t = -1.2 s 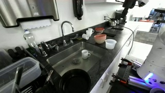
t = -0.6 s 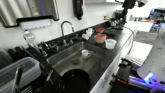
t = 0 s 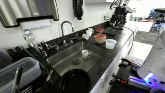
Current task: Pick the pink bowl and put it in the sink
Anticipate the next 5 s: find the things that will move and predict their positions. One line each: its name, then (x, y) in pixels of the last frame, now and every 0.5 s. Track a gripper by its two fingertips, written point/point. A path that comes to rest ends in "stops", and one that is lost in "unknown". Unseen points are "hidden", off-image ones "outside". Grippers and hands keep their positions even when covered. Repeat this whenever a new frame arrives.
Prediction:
pink bowl: (100, 38) (100, 38) (100, 38) (100, 38) (100, 38) (100, 38) (100, 38) (100, 38) (100, 38) (99, 37) (98, 35)
gripper: (115, 26)/(111, 27) (115, 26)/(110, 27) (113, 28)/(108, 29) (111, 37)/(103, 36) (110, 37)/(103, 36) (111, 35)/(103, 34) (109, 35)/(101, 33) (108, 36)/(101, 34) (106, 37)/(102, 36) (104, 37)/(104, 37) (104, 36)/(104, 36)

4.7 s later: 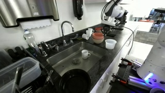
pink bowl: (98, 36) (98, 34) (95, 32) (92, 36) (92, 40) (90, 42) (85, 49) (82, 54) (80, 58) (82, 63) (81, 64)
gripper: (104, 37)/(104, 37) (104, 35)/(104, 35) (101, 31)/(101, 31) (98, 34)/(97, 34) (98, 38)/(98, 38) (97, 39)/(97, 39) (89, 47)/(89, 47) (86, 51)/(86, 51) (85, 55)/(85, 55) (87, 59)/(87, 59) (86, 59)/(85, 60)

